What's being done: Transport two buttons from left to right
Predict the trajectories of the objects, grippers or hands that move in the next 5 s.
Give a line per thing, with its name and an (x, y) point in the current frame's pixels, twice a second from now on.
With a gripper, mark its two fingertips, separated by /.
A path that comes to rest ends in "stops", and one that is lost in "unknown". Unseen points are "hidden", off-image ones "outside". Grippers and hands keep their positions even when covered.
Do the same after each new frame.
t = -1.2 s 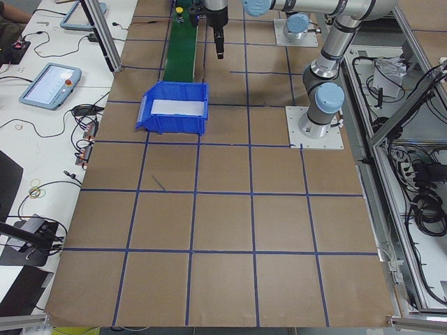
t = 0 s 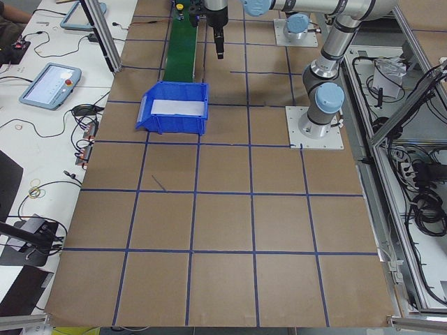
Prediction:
yellow push button: (180, 11) (180, 10) (180, 8) (180, 7) (180, 5) (180, 3) (180, 2) hidden hidden hidden hidden
robot's right gripper: (189, 9)/(175, 8) (188, 8)/(173, 6) (186, 7)/(172, 5) (186, 7)/(172, 5) (185, 8)/(173, 6) (182, 7)/(176, 6) outside outside outside outside outside

